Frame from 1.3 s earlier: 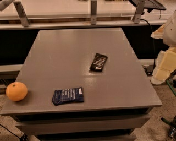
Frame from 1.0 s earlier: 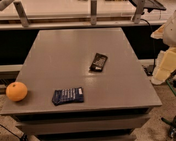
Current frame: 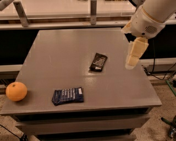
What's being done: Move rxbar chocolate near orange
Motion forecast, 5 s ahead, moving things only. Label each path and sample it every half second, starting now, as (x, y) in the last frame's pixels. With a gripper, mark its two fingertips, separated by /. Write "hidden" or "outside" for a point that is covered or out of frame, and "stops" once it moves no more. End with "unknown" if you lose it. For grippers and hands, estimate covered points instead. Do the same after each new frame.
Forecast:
black rxbar chocolate bar: (98, 63) (98, 63) (98, 63) (98, 63) (98, 63) (97, 64) (96, 65) (96, 65) (92, 64) (70, 59) (48, 59)
robot gripper with yellow fingers: (129, 67)/(122, 31) (115, 65)/(110, 34) (105, 67)/(104, 39) (101, 69)/(102, 44) (98, 71)/(100, 49) (96, 73)/(98, 54) (95, 72)/(96, 57) (95, 71)/(96, 57) (92, 70)/(92, 56) (71, 65)/(67, 51) (51, 65)/(43, 50)

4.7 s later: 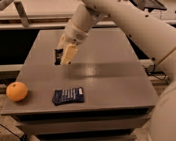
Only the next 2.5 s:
black rxbar chocolate bar: (62, 57) (45, 61) (35, 70) (36, 73) (37, 77) (36, 78)
robot gripper with yellow fingers: (64, 64)/(59, 49) (48, 68)/(39, 54) (40, 76)/(27, 63) (41, 79)/(28, 67) (42, 83)/(29, 70) (43, 84)/(27, 68)

